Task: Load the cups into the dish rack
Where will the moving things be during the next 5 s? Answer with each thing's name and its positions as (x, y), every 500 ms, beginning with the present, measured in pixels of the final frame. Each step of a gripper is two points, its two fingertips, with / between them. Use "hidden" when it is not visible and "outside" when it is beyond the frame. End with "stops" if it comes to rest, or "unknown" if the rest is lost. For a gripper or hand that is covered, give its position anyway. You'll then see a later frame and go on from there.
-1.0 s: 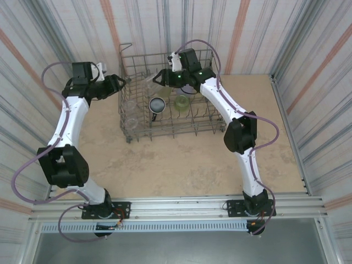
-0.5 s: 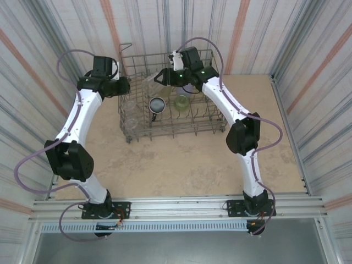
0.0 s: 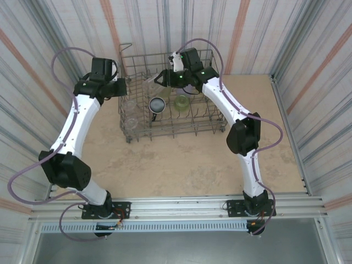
grey wire dish rack: (172, 98) (171, 99) (176, 101) (187, 108) stops
clear plastic cup: (153, 85) (153, 84) (153, 86) (149, 92) (147, 95) (147, 97) (146, 100) stops
clear plastic cup: (131, 108) (129, 107) (135, 110) (143, 116) stops
clear plastic cup: (132, 124) (130, 124) (136, 127) (142, 133) stops
black mug with white rim: (157, 106) (156, 107) (161, 109) (170, 117) stops
short green cup: (181, 103) (180, 104) (186, 106) (196, 116) stops
pale green tumbler: (164, 89) (164, 90) (169, 91) (180, 97) (181, 98) (181, 98) hidden hidden hidden (181, 98) (181, 98)
lavender cup: (185, 87) (185, 89) (190, 90) (201, 98) stops
tall green tumbler: (205, 86) (204, 87) hidden (222, 95) (223, 96) (223, 96) (223, 96) (223, 96) (223, 96) hidden (223, 96)
robot's left gripper: (115, 88)/(125, 87) (120, 96)/(121, 96) (126, 99)/(127, 99) (134, 105)/(136, 104) (129, 100)/(146, 99) (97, 100)/(117, 94) (97, 100)/(116, 94) (99, 100)/(117, 94) (99, 100)/(117, 94) (97, 101)/(116, 94) (94, 103)/(113, 96)
robot's right gripper: (155, 81)/(165, 82) (156, 81)/(166, 82) (155, 83)/(166, 83) (151, 89)/(162, 86) (149, 94)/(160, 89) (147, 97)/(158, 92) (146, 102)/(156, 97) (145, 103)/(156, 97) (141, 103)/(156, 94) (147, 85)/(165, 77) (186, 74)/(206, 70)

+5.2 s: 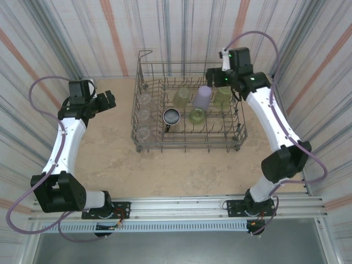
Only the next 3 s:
robot's left gripper: (94, 105)/(113, 98) (92, 112)/(111, 105) (91, 130)/(109, 124) (96, 127)/(115, 123) (104, 125)/(123, 124) stops
robot's right gripper: (207, 75)/(227, 73) (254, 92)/(273, 100) (264, 112)/(281, 123) (256, 122)/(272, 131) (245, 118)/(263, 123) stops

